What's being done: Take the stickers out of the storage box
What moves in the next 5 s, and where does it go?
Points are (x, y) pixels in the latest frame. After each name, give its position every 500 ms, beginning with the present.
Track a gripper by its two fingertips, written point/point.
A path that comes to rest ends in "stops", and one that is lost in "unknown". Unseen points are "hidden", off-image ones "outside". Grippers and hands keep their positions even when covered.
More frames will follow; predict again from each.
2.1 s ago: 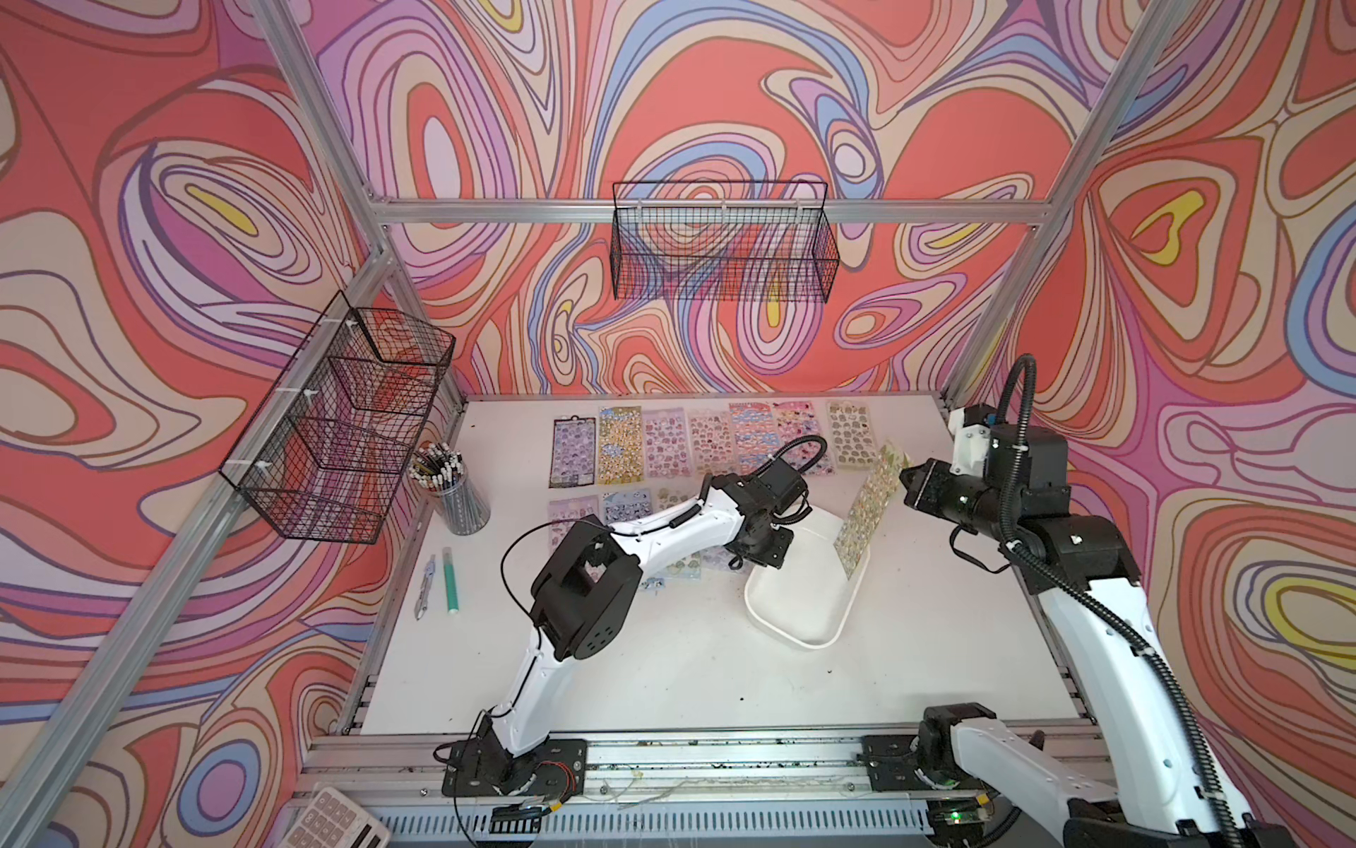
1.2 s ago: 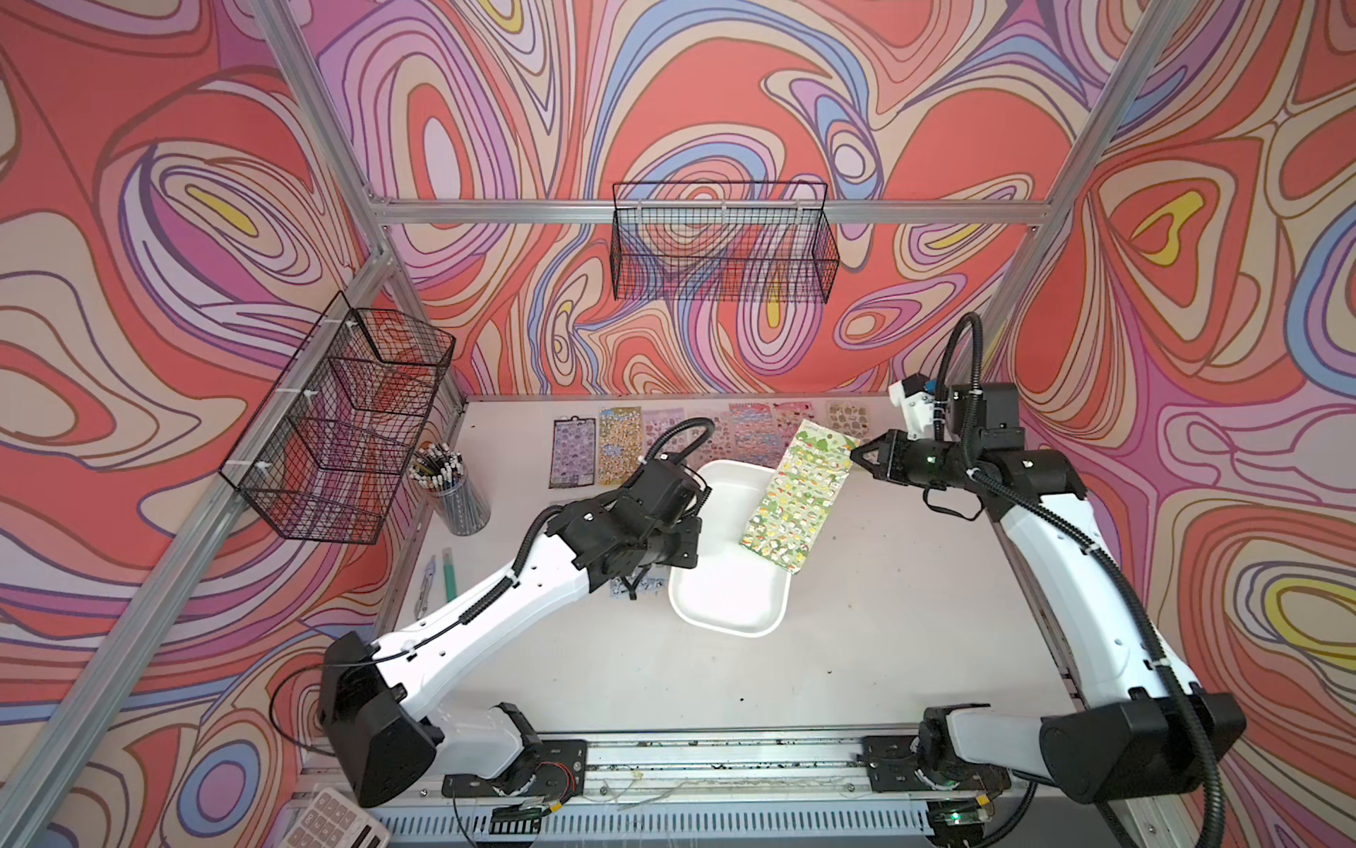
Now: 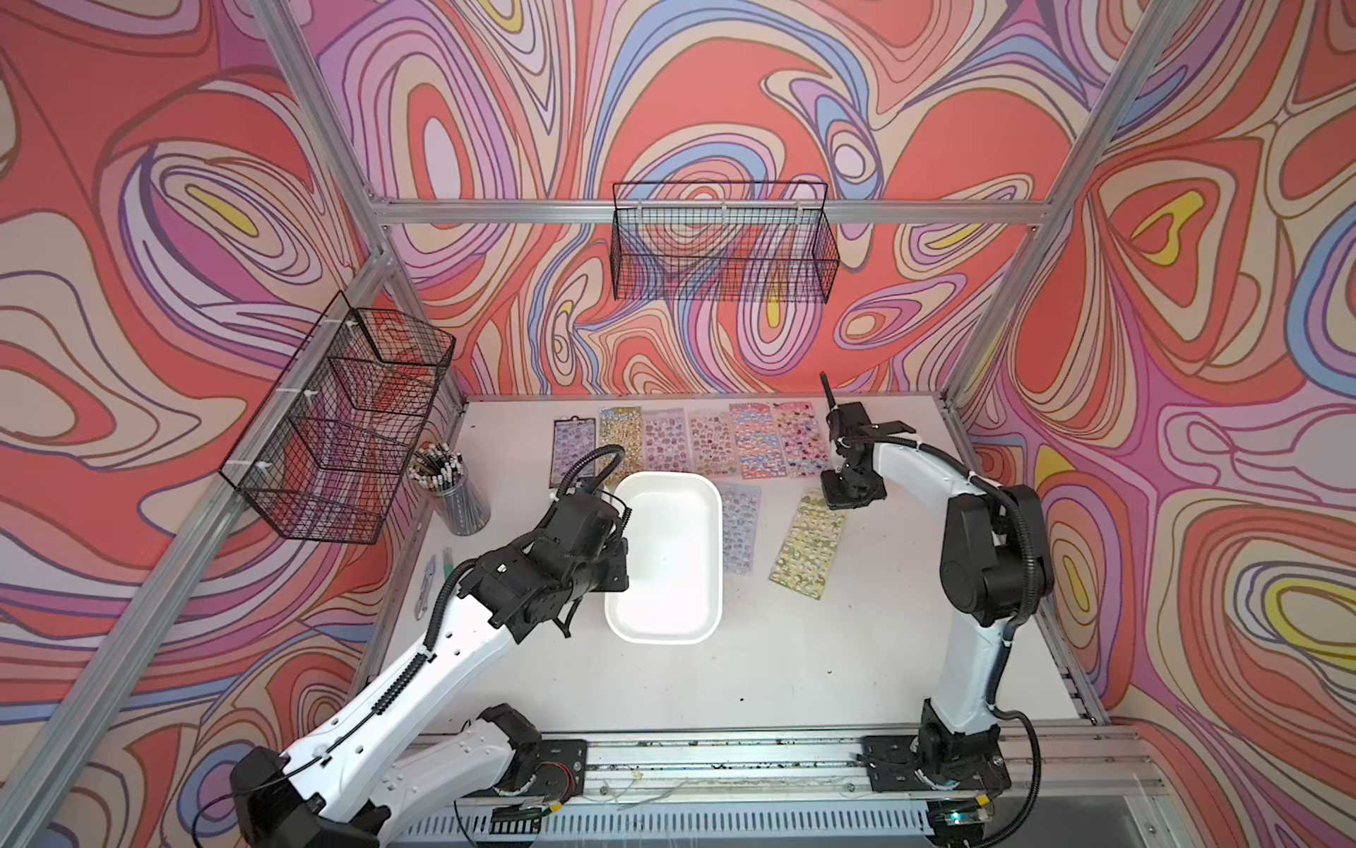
white storage box: (665, 558) (658, 558) (658, 555) (643, 550) (602, 542) (561, 534) (554, 532) (556, 532) (559, 533) (569, 532) (577, 533)
robot's left gripper: (615, 555)/(616, 555) (609, 552)/(610, 552) (609, 551)/(610, 551) (605, 541)/(607, 541) (565, 515)/(566, 515) (507, 542)/(508, 541) (505, 553)/(506, 552) (508, 550)/(509, 549) (510, 549)/(512, 549) (518, 545)/(519, 545) (529, 545)/(530, 545)
robot's right gripper: (843, 503)/(843, 503) (812, 482)/(812, 482) (799, 502)/(814, 494) (798, 474)/(820, 467) (746, 541)/(767, 535) (645, 549)/(659, 545) (634, 560)/(646, 557) (645, 565)/(657, 563) (648, 563)/(661, 561) (691, 516)/(705, 516) (784, 526)/(798, 530)

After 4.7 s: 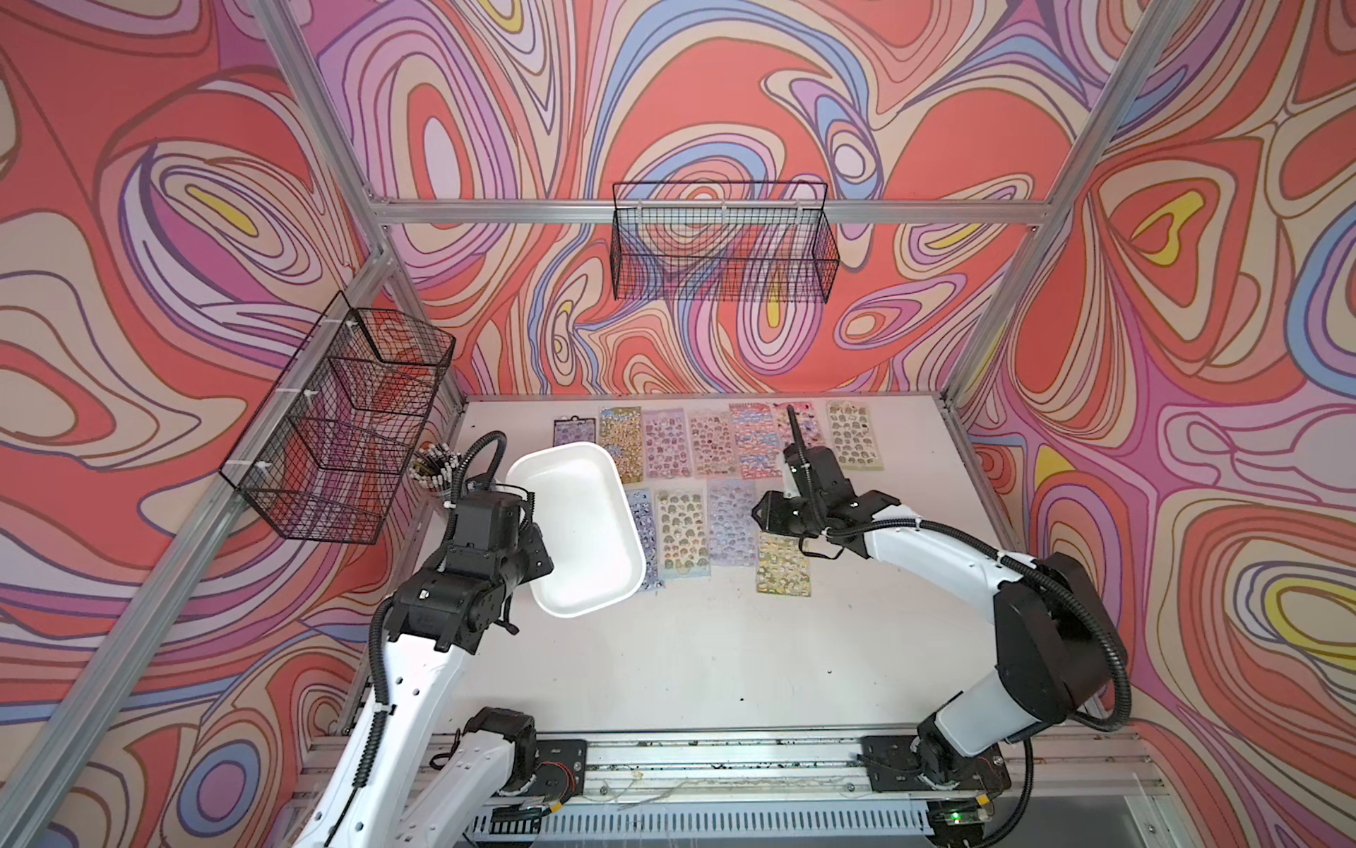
white storage box: (574, 530) (578, 534) (579, 534) (586, 536) (623, 551) (679, 580) (716, 602) (728, 612) (739, 621) stops
robot's left gripper: (526, 543)/(527, 543) (529, 548)/(530, 548) (530, 548)/(531, 548) (535, 549)/(536, 549) (581, 556)/(582, 556) (644, 587)/(645, 587) (678, 608)/(679, 607) (690, 625)/(691, 625) (695, 626)/(701, 626) (675, 598)/(713, 596) (539, 536)/(597, 518)
robot's right gripper: (754, 513)/(768, 516) (782, 532)/(796, 536) (779, 521)/(793, 524) (780, 512)/(793, 515) (780, 487)/(793, 491) (804, 460)/(819, 463) (810, 465)/(825, 469) (810, 469)/(825, 473) (809, 475)/(824, 479) (819, 456)/(839, 462) (858, 463)/(891, 473)

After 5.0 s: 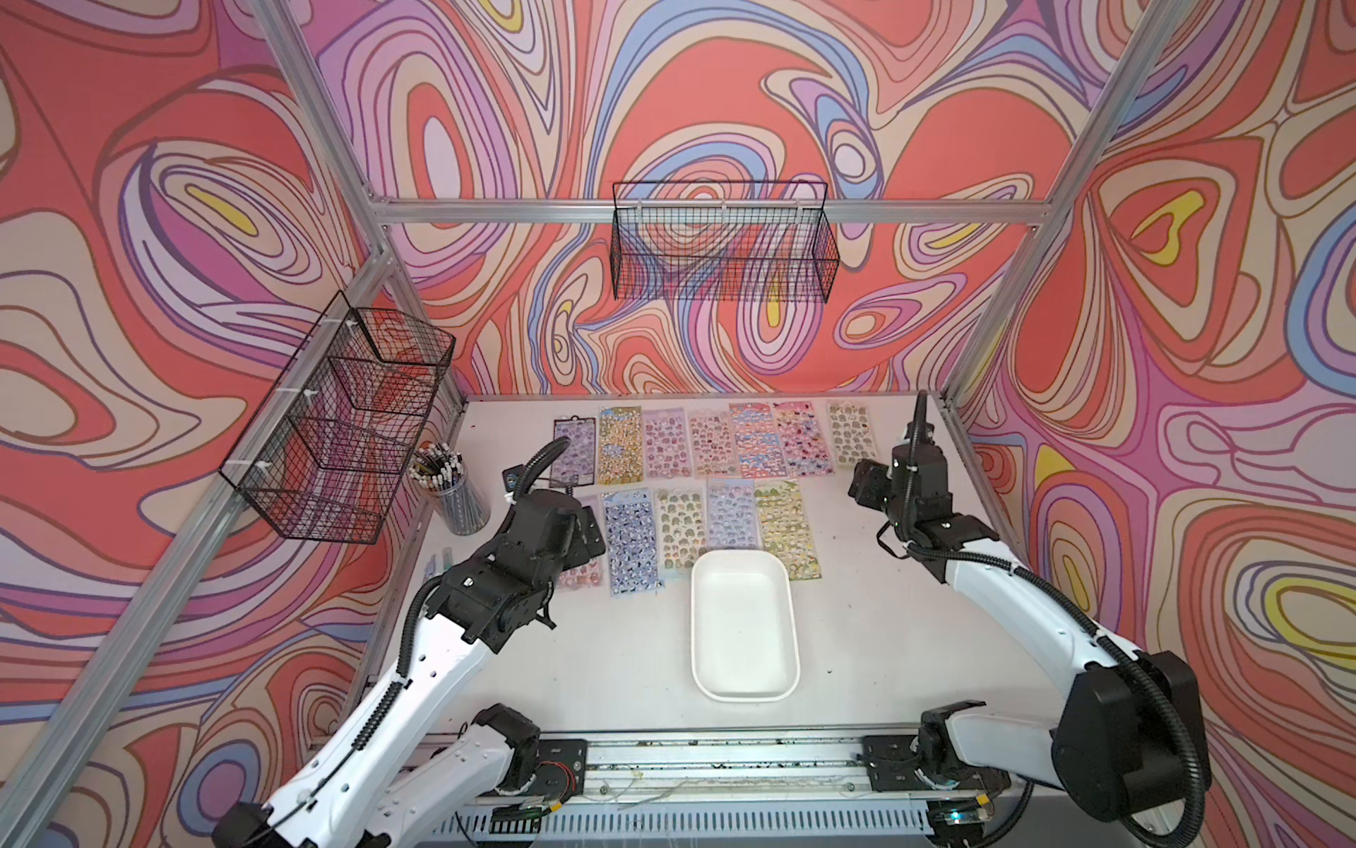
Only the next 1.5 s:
robot's left gripper: (528, 538)/(586, 518) (498, 531)/(552, 519) (510, 520)/(560, 515) (519, 518)/(569, 515)
robot's right gripper: (858, 467)/(897, 479) (877, 489)/(929, 503) (870, 505)/(920, 516) (865, 486)/(914, 496)

